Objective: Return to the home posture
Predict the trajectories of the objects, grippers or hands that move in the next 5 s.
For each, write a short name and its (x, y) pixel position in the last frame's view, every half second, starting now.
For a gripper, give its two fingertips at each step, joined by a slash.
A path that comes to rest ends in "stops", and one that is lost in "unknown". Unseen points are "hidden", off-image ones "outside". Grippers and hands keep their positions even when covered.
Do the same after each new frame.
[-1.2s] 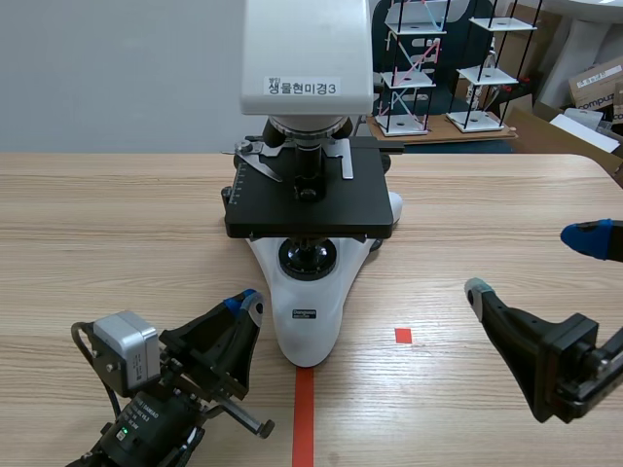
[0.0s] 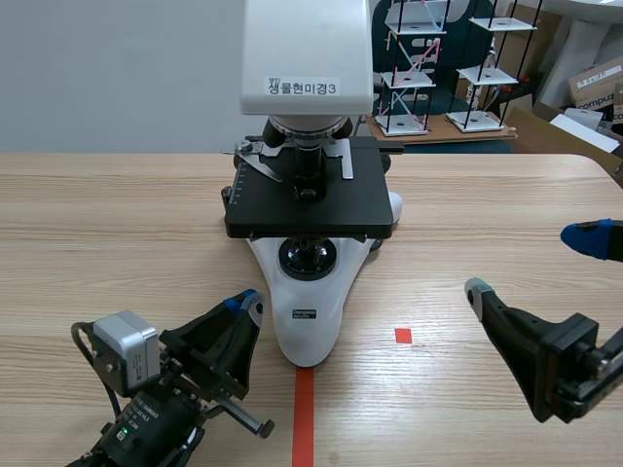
left gripper: (250, 292)/(259, 297) (217, 306)/(227, 313) (134, 279)/(176, 317) (38, 238)/(126, 335) (26, 256)/(111, 367) (0, 245)/(83, 350) (0, 237)/(70, 340) stops

